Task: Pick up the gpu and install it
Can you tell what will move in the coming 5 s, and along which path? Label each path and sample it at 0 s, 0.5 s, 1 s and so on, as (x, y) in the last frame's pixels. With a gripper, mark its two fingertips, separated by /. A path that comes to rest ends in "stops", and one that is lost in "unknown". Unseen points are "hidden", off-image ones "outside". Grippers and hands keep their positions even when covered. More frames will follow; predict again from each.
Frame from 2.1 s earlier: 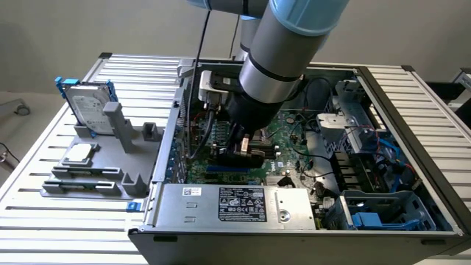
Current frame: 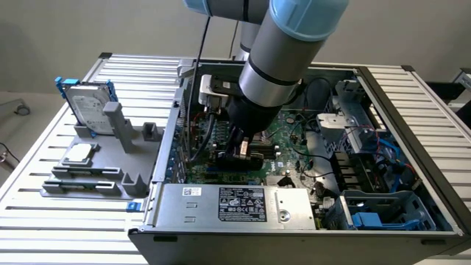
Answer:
gripper: (228, 154)/(228, 160) (227, 154)/(227, 160) (227, 153)/(227, 160) (227, 153)/(227, 160) (227, 154)/(227, 161) (227, 156)/(226, 162) (227, 155)/(226, 162) (227, 152)/(227, 159) (227, 145)/(227, 161) (227, 138)/(227, 160) (228, 131)/(227, 155)

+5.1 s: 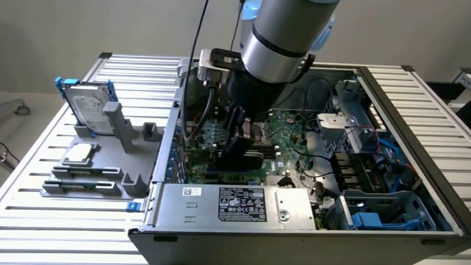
gripper: (228, 129)/(227, 154) (228, 123)/(227, 146) (227, 125)/(227, 141) (227, 130)/(227, 136) (226, 133)/(225, 139) (225, 138)/(225, 139) (225, 140)/(225, 140) (227, 142)/(227, 142) (229, 144)/(229, 144) stops

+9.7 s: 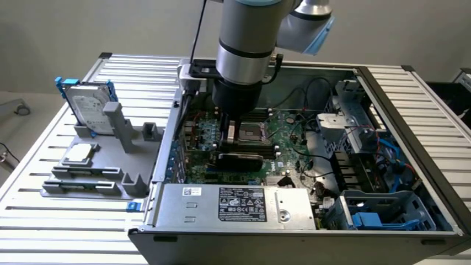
gripper: (225, 149)/(225, 150) (225, 150)/(225, 150) (225, 150)/(225, 150) (225, 149)/(225, 149) (225, 144)/(225, 145) (222, 142)/(222, 142) (216, 140)/(216, 140) (209, 139)/(209, 140) (202, 139)/(202, 139) (197, 139)/(197, 139) (192, 140)/(192, 140)

